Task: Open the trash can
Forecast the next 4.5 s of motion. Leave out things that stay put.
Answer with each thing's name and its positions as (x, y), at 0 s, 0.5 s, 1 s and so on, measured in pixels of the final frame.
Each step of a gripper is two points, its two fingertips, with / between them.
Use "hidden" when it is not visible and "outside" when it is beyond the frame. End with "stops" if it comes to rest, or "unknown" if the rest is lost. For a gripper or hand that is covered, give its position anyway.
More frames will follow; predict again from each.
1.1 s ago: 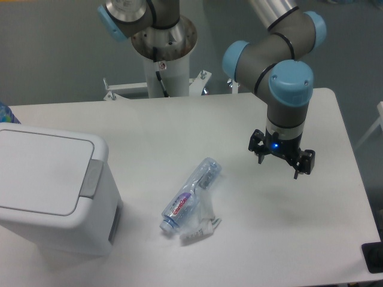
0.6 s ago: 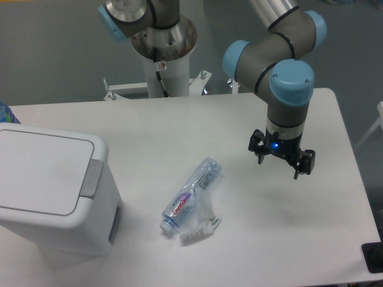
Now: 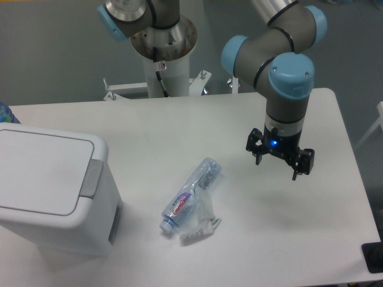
gripper: (295, 178)/(261, 164) (285, 172)/(249, 160) (256, 175)/(215, 166) (223, 178)/(178, 171) (184, 183)/(138, 174) (161, 184)/(115, 175) (150, 189)/(104, 179) (142, 196)/(97, 185) stops

